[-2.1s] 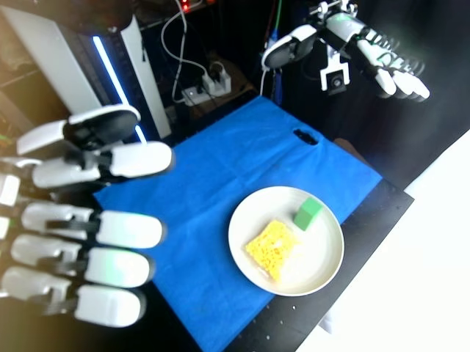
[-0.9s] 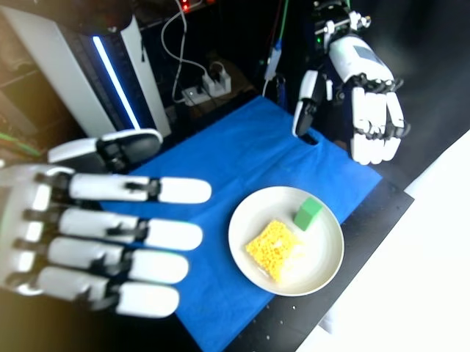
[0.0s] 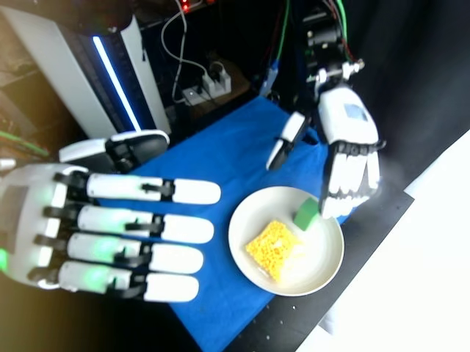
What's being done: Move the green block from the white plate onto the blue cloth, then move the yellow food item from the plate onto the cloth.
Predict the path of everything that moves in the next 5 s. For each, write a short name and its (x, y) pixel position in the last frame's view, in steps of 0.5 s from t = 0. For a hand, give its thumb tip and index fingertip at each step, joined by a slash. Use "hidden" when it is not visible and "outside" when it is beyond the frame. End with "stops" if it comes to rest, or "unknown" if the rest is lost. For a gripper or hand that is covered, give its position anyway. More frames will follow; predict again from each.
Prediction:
green block: (308, 213) (304, 212) (299, 209) (298, 206) (298, 186) (289, 166) (282, 152) (275, 147) (267, 150) stops
left robot hand: (167, 139)/(219, 193) (169, 133)/(223, 183) (170, 126)/(227, 173) (168, 117)/(228, 170) (167, 117)/(227, 172) (167, 119)/(226, 176) (169, 122)/(226, 176) (171, 125)/(228, 174) (173, 127)/(229, 170) (172, 124)/(228, 170) (177, 128)/(235, 175)
right robot hand: (270, 168)/(325, 216) (278, 186)/(316, 221) (287, 198)/(308, 218) (291, 196)/(305, 213) (288, 174)/(300, 190) (280, 151)/(284, 164) (275, 139)/(278, 152) (269, 135)/(271, 149) (261, 138)/(262, 153) (253, 139)/(257, 168) (240, 130)/(257, 176)

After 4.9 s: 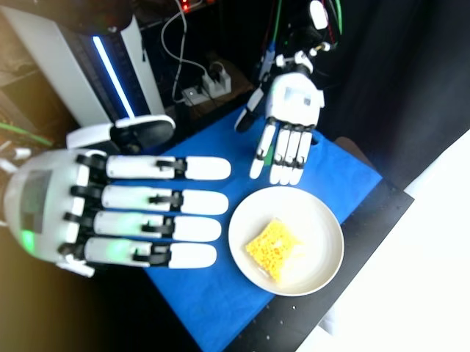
yellow noodle cake: (273, 249) (273, 249) (273, 249) (273, 249) (273, 249) (273, 249) hidden hidden hidden (210, 186) (209, 186)
left robot hand: (173, 124)/(229, 168) (216, 163)/(290, 241) (228, 190)/(294, 251) (241, 218)/(299, 260) (250, 232)/(308, 261) (259, 231)/(308, 251) (261, 229)/(294, 245) (256, 214)/(289, 222) (238, 185)/(269, 185) (212, 168)/(241, 168) (200, 165)/(237, 170)
right robot hand: (239, 130)/(253, 177) (253, 128)/(289, 167) (264, 122)/(320, 150) (275, 116)/(351, 133) (282, 113)/(373, 122) (277, 109)/(374, 116) (277, 108)/(375, 117) (278, 112)/(374, 126) (286, 119)/(379, 137) (290, 123)/(383, 143) (290, 123)/(383, 144)

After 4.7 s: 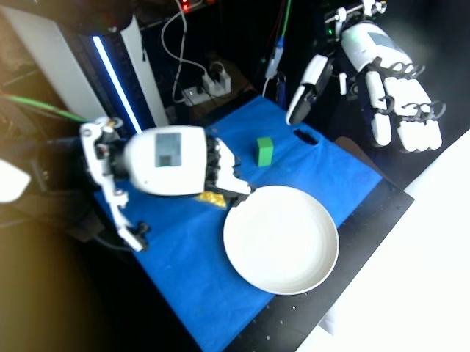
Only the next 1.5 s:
left robot hand: (202, 166)/(231, 167) (199, 164)/(242, 172) (196, 163)/(253, 176) (194, 161)/(262, 180)

